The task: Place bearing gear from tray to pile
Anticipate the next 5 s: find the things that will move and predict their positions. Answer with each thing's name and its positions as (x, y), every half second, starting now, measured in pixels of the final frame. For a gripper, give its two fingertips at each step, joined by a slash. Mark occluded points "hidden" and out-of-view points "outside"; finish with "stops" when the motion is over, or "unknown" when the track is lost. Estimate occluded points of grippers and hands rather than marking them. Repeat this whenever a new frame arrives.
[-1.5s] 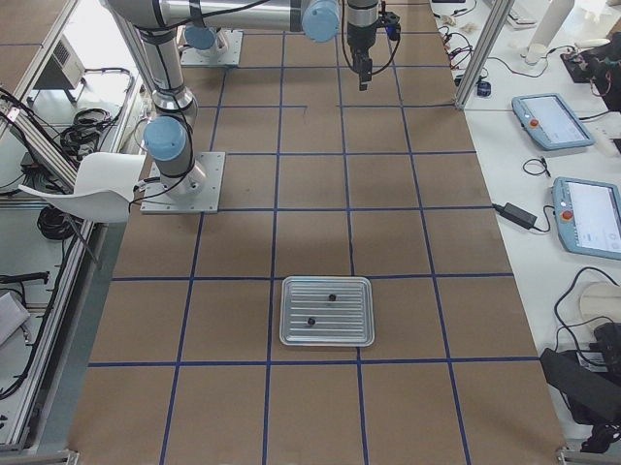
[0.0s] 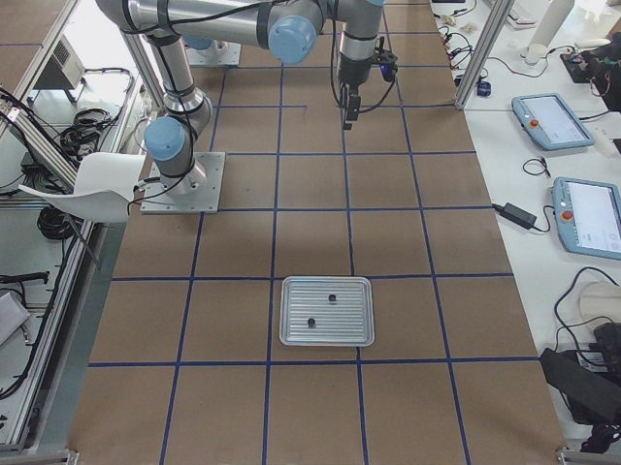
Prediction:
small black bearing gear: (332, 297) (332, 297) (332, 297) (332, 297) (332, 297) (332, 297) (347, 252) (363, 207) (357, 160) (346, 111) (340, 106)
robot's right gripper: (343, 108)/(347, 129) (341, 198)/(343, 224) (334, 268)/(337, 297) (323, 277)/(342, 301) (322, 290)/(346, 306) (326, 296)/(342, 307) (332, 288)/(339, 294) (352, 211)/(359, 218) (359, 138)/(363, 144) (343, 105)/(345, 110) (333, 98)/(333, 103)

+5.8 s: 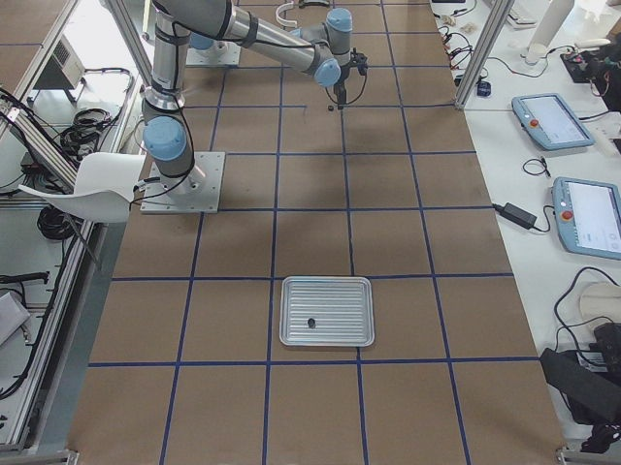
small black bearing gear: (331, 108) (331, 108) (331, 108) hidden (331, 108) (331, 108) (335, 91) (343, 55) (349, 28) hidden hidden
small black bearing gear: (311, 322) (311, 322) (311, 322) (311, 322) (311, 322) hidden hidden hidden hidden (352, 227) (347, 164)
robot's left gripper: outside (343, 10)/(346, 21) (344, 60)/(349, 73) (336, 96)/(341, 109) (331, 104)/(334, 117) (332, 108)/(334, 114) (337, 103)/(338, 106) (350, 59)/(351, 62) (348, 22)/(348, 25) (328, 10)/(328, 13) (323, 16)/(323, 19)
robot's right gripper: (337, 95)/(340, 109) (357, 108)/(361, 126) (363, 132)/(368, 151) (354, 172)/(361, 194) (323, 240)/(338, 266) (310, 301)/(332, 323) (304, 315)/(321, 334) (306, 318)/(316, 330) (310, 312)/(315, 318) (342, 235)/(347, 241) (353, 144)/(356, 150)

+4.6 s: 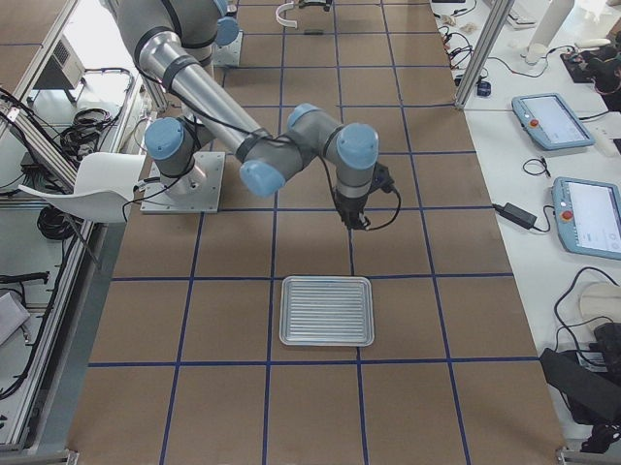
small black bearing gear: (352, 227) (346, 155) (340, 106) (334, 100) (332, 98) (332, 98) (332, 98) (332, 98) (332, 98) hidden hidden
robot's left gripper: (327, 11)/(326, 13) (324, 16)/(324, 19) (330, 9)/(329, 16) (352, 5)/(351, 13) (358, 23)/(361, 31) (349, 55)/(353, 66) (335, 80)/(337, 93) (331, 90)/(332, 100) (331, 96)/(332, 98) (336, 92)/(336, 94) (343, 71)/(343, 73)
robot's right gripper: (346, 221)/(351, 227) (351, 135)/(353, 141) (335, 98)/(335, 103) (331, 94)/(330, 99) (337, 83)/(339, 100) (332, 67)/(333, 85) (332, 60)/(332, 78) stops

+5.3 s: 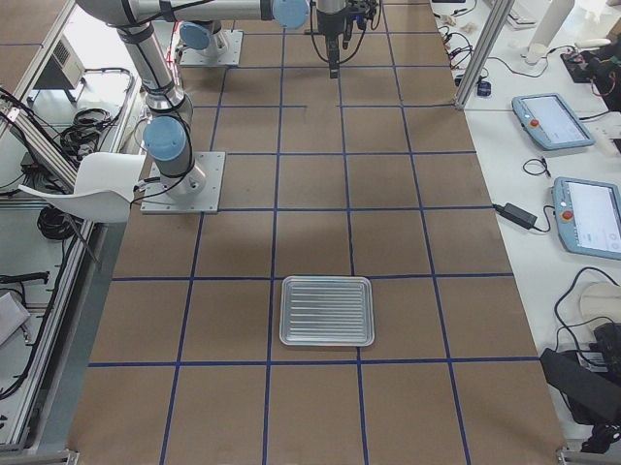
robot's left gripper: (345, 46)/(345, 47) (335, 7)/(335, 9) (322, 2)/(322, 3) (322, 9)/(322, 10) (323, 11)/(323, 12) (324, 13)/(324, 14) (327, 10)/(326, 15) (333, 4)/(332, 12) outside/(336, 1) outside outside

